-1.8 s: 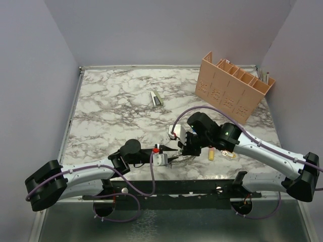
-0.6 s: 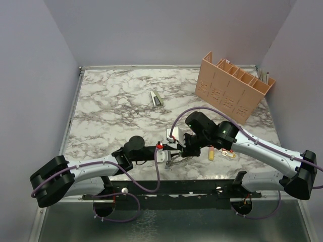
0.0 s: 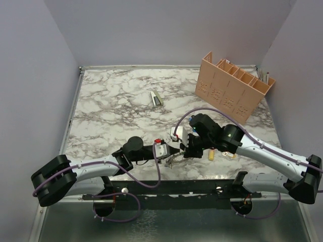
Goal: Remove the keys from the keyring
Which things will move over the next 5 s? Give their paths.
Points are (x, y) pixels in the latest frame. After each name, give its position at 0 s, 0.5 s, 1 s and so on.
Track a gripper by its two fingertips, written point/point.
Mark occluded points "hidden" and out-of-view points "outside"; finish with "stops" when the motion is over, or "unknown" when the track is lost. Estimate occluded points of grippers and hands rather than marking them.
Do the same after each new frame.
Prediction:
large metal keyring: (175, 158) (175, 158) (175, 156) (176, 157) (177, 158) (178, 158) (183, 158) (183, 158) (177, 154) (171, 150) (173, 153)
key with green tag: hidden hidden (170, 162) (178, 162) (179, 162) (179, 162) (180, 163) (181, 164) (176, 161) (171, 157) (171, 161)
key with black tag: (170, 166) (169, 168) (172, 172) (180, 171) (179, 171) (178, 171) (182, 171) (182, 171) (179, 168) (177, 165) (176, 170)
robot's left gripper: (180, 150)/(180, 150) (177, 149)/(177, 149) (174, 149)/(174, 149) (172, 144)/(174, 151) (180, 147)/(181, 154) (183, 148)/(183, 155) (184, 150)/(184, 156) (184, 153)/(184, 153) (176, 146)/(176, 146) (173, 146)/(173, 146) (174, 152)/(174, 152)
robot's right gripper: (184, 156)/(184, 155) (183, 155)/(184, 154) (183, 155)/(183, 155) (183, 151)/(183, 151) (185, 151)/(185, 151) (185, 151)/(185, 150) (186, 153)/(186, 152) (186, 153)/(186, 152) (183, 151)/(183, 151) (178, 152)/(180, 147) (177, 151)/(179, 144)

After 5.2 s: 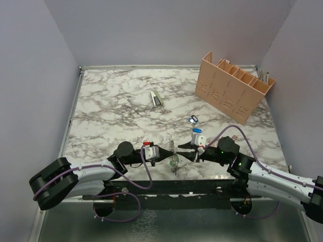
large metal keyring: (174, 155) (173, 156) (173, 156) (174, 157) (163, 163) (164, 161) (169, 155) (173, 151) (181, 154) (183, 157) (183, 157)
key with green tag: (172, 163) (172, 164) (171, 164) (171, 160) (156, 163) (157, 162) (162, 156) (165, 152) (172, 155) (175, 158) (175, 160)
key with green tag: hidden hidden hidden hidden hidden hidden (158, 160) (159, 159) (166, 165) (167, 170) (167, 170)
key with black tag: (175, 172) (175, 173) (175, 172) (172, 171) (149, 180) (150, 180) (156, 173) (158, 168) (166, 170) (169, 173) (170, 173)
key with blue tag: hidden hidden hidden hidden (161, 171) hidden (165, 167) (168, 165) (177, 169) (181, 171) (181, 171)
robot's left gripper: (175, 153)/(175, 153) (175, 154)/(175, 154) (175, 152)/(175, 153) (172, 143)/(174, 151) (169, 139)/(173, 145) (147, 134)/(153, 135) (143, 140)/(150, 140) (151, 145)/(155, 146) (167, 157)/(171, 158) (165, 155)/(169, 156) (167, 158)/(169, 158)
robot's right gripper: (176, 152)/(177, 147) (175, 154)/(175, 151) (175, 154)/(175, 153) (177, 146)/(177, 146) (179, 154)/(181, 149) (169, 161)/(174, 154) (171, 145)/(178, 136) (168, 139)/(178, 130) (169, 144)/(180, 138) (172, 147)/(182, 145) (173, 156)/(181, 158)

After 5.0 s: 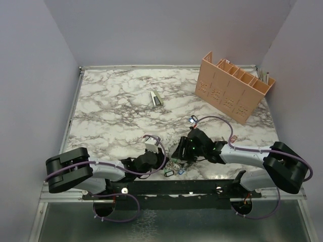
large metal keyring: (183, 157) (182, 156) (182, 156) (181, 154) (179, 151) (179, 151) (178, 151) (179, 149) (183, 142) (174, 140) (176, 143)
key with green tag: (175, 160) (174, 159) (174, 159) hidden (167, 151) (167, 153) (168, 154) (172, 149) (175, 136) (177, 125) (175, 129)
key with green tag: (167, 170) (167, 171) (167, 171) (167, 171) (167, 171) (167, 171) (167, 171) (168, 167) (172, 153) hidden hidden
key with black tag: (170, 173) (170, 173) (171, 173) (172, 172) (171, 172) (172, 172) (172, 172) (173, 170) (179, 159) (173, 156) (172, 158)
key with blue tag: (181, 171) (182, 171) (183, 170) (184, 168) (184, 167) (184, 167) (184, 167) (185, 166) (186, 159) (175, 155) hidden
robot's left gripper: (167, 158)/(169, 158) (170, 158)/(171, 159) (169, 157)/(171, 158) (167, 156)/(170, 157) (164, 154)/(166, 154) (164, 153)/(166, 153) (165, 153)/(166, 153) (161, 151)/(165, 151) (158, 141)/(163, 143) (161, 137)/(166, 141) (159, 135)/(165, 139)
robot's right gripper: (172, 156)/(181, 158) (171, 155)/(174, 157) (169, 154)/(174, 156) (168, 154)/(173, 155) (168, 157)/(173, 157) (166, 153)/(171, 154) (167, 150)/(170, 151) (173, 148)/(173, 149) (176, 135)/(176, 135) (178, 124)/(179, 124) (176, 127)/(176, 127)

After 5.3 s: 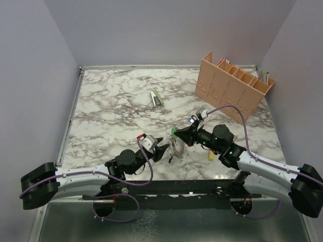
large metal keyring: (177, 145) (175, 148) (182, 153) (182, 153) (181, 153) (178, 151) (186, 149) (188, 147) (173, 145) (174, 147) (175, 149)
key with green tag: (174, 131) (173, 136) (178, 136) (177, 135) (177, 134) (177, 135) (176, 137) stops
key with black tag: (171, 159) (176, 161) hidden hidden hidden (176, 162) (194, 158) (190, 159) (181, 159) (181, 161) (182, 162)
key with blue tag: hidden hidden (165, 151) hidden hidden hidden (197, 158) hidden (182, 159) (183, 161) (184, 162)
robot's left gripper: (164, 138)/(169, 144) (168, 135)/(174, 141) (156, 127)/(163, 130) (166, 135)/(173, 140) (177, 143)/(183, 150) (168, 139)/(175, 145) (177, 141)/(182, 147) (176, 141)/(177, 142) (165, 138)/(171, 143) (170, 139)/(177, 144) (164, 136)/(171, 139)
robot's right gripper: (175, 132)/(175, 131) (174, 136)/(174, 135) (179, 136)/(179, 136) (177, 138)/(177, 138) (178, 134)/(178, 134) (178, 135)/(178, 135) (176, 138)/(177, 138) (178, 136)/(178, 135) (178, 137)/(178, 136) stops

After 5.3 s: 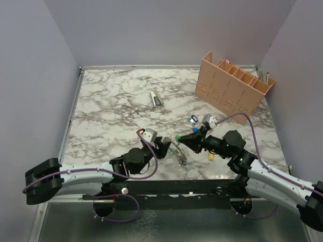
key with green tag: (172, 150) hidden (181, 153) (181, 153) (182, 153) (182, 154) (183, 153) (184, 153) (185, 151) (185, 149) (187, 147)
key with black tag: (183, 163) (189, 155) (190, 153) (189, 152) (189, 152) (189, 153) (189, 154) (190, 154) (191, 151) (191, 150) hidden
robot's left gripper: (162, 137)/(170, 141) (164, 141)/(170, 146) (171, 146)/(176, 151) (171, 143)/(177, 148) (172, 143)/(178, 148) (163, 142)/(171, 145) (156, 139)/(168, 143) (157, 138)/(169, 143) (169, 136)/(179, 141) (170, 140)/(178, 144) (174, 140)/(181, 143)

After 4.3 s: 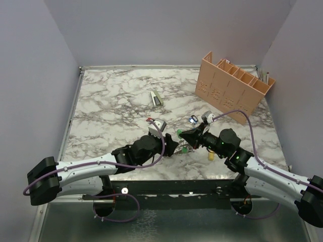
large metal keyring: (181, 148) (180, 147) (179, 147) (177, 149) (179, 150) (176, 153) (176, 156) (174, 157) (174, 156) (173, 155) (174, 153)
key with green tag: (179, 133) (179, 133) (179, 133) (179, 133) (180, 134) (178, 135) hidden hidden hidden (171, 138) (171, 141)
key with green tag: (184, 150) (186, 148) (186, 146) (185, 146) (184, 148) (182, 152) (178, 151) (178, 151) (178, 151) (177, 151) (179, 149)
key with black tag: (191, 150) hidden hidden hidden hidden (191, 156) (189, 156) (189, 156) (188, 156) (187, 157) hidden
robot's left gripper: (169, 139)/(178, 143) (173, 140)/(180, 143) (176, 141)/(182, 143) (179, 140)/(185, 141) (178, 140)/(183, 141) (179, 141)/(179, 141) (176, 141)/(176, 141) (176, 141)/(176, 141) (176, 141)/(176, 141) (174, 141)/(175, 141) (163, 131)/(170, 133)
robot's right gripper: (180, 133)/(181, 133) (180, 133)/(180, 133) (179, 134)/(180, 133) (179, 134)/(179, 134) (180, 134)/(180, 133) (179, 135)/(179, 134) (181, 136)/(185, 133) (179, 148)/(182, 145) (177, 146)/(179, 144) (177, 145)/(177, 145) (179, 143)/(179, 143)

